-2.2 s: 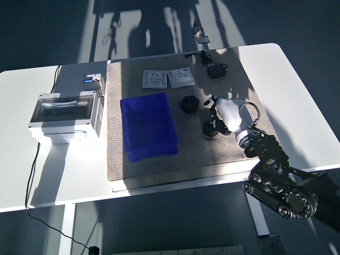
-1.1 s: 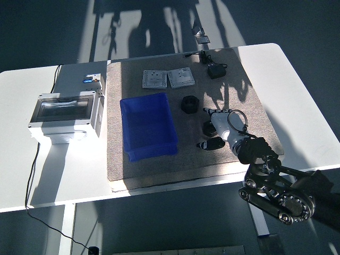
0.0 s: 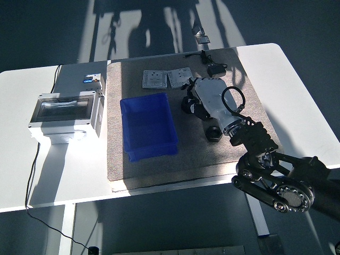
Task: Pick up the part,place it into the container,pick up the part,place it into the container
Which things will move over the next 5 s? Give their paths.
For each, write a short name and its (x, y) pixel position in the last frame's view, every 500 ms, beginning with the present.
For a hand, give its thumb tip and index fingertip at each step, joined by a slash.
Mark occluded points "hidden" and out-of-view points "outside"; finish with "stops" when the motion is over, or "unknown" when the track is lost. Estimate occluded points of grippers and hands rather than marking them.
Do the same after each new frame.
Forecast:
small black hex nut: (214, 134) (214, 134) (214, 134) (214, 133) (214, 127) (204, 122) (189, 122) stops
white five-fingered robot hand: (191, 103)/(181, 89) (200, 121)/(199, 101) (203, 140)/(208, 109) (211, 143)/(215, 119) (216, 135)/(216, 118) (207, 123)/(205, 106) (196, 112)/(192, 96) (192, 122)/(192, 93) (182, 139)/(185, 101) (179, 143)/(185, 111) (182, 137)/(186, 112)

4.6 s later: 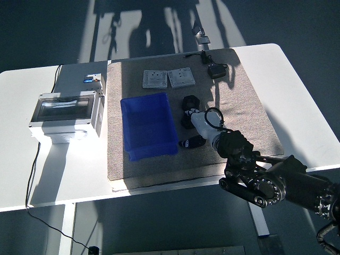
small black hex nut: (189, 122) (189, 122) (190, 122) (190, 122) (189, 123) (192, 124) (205, 128) (206, 128) (205, 128) (201, 126) (192, 120)
large black hex nut: (191, 104) (191, 104) (191, 104) (191, 104) (191, 104) (193, 104) (198, 106) (201, 108) stops
white five-fingered robot hand: (179, 143)/(185, 112) (183, 135)/(186, 112) (191, 133)/(192, 114) (198, 130)/(196, 115) (197, 126)/(195, 113) (194, 134)/(193, 109) (188, 145)/(193, 106) (196, 141)/(202, 106) (201, 136)/(202, 112) (197, 134)/(198, 115) (189, 130)/(190, 109)
human hand: outside outside outside outside (165, 91)/(179, 87) (182, 119)/(204, 116) (187, 119)/(210, 108) (177, 104)/(191, 97) (119, 76)/(113, 78) outside outside

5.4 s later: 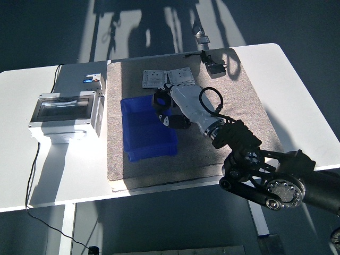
small black hex nut: (161, 100) (148, 122) (141, 129) (135, 132) stops
white five-fingered robot hand: (159, 113)/(164, 89) (147, 133)/(142, 111) (147, 137)/(140, 112) (160, 115)/(162, 82) (184, 112)/(192, 81) (194, 123)/(202, 95) (195, 124)/(202, 98) (198, 122)/(201, 100) (201, 122)/(201, 104) (200, 124)/(199, 109) (202, 124)/(201, 110)

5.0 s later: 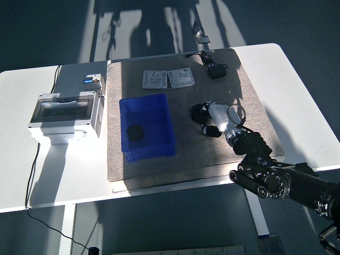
large black hex nut: (200, 113) (199, 113) (200, 113) (200, 113) (200, 113) (200, 113) (200, 113) (196, 115) (190, 118) stops
white five-fingered robot hand: (202, 124)/(201, 110) (201, 124)/(200, 109) (203, 122)/(203, 110) (205, 115)/(205, 105) (200, 114)/(203, 98) (193, 121)/(203, 92) (192, 128)/(203, 97) (194, 128)/(199, 105) (196, 127)/(196, 110) (202, 124)/(200, 117) (199, 121)/(197, 104)

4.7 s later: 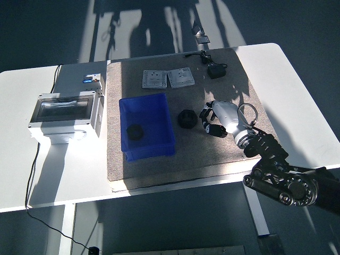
small black hex nut: (135, 132) (135, 132) (135, 132) (135, 132) (135, 132) (135, 132) (135, 132) (135, 132) (144, 131) stops
large black hex nut: (188, 119) (188, 119) (188, 119) (188, 119) (184, 123) (187, 113) (170, 100) (149, 116) (161, 131) stops
white five-fingered robot hand: (203, 121)/(200, 116) (196, 121)/(195, 96) (183, 132)/(188, 95) (178, 140)/(186, 103) (180, 138)/(184, 111) (186, 125)/(188, 102) (170, 114)/(173, 89) (152, 131)/(147, 103) (147, 135)/(149, 93) (212, 101)/(235, 66) (317, 91)/(324, 86)

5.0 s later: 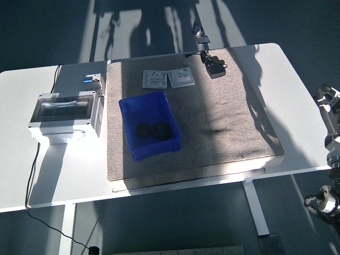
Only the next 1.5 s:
white five-fingered robot hand: (317, 91)/(324, 86) (318, 108)/(329, 94) (333, 114)/(337, 99) (333, 104)/(339, 93)

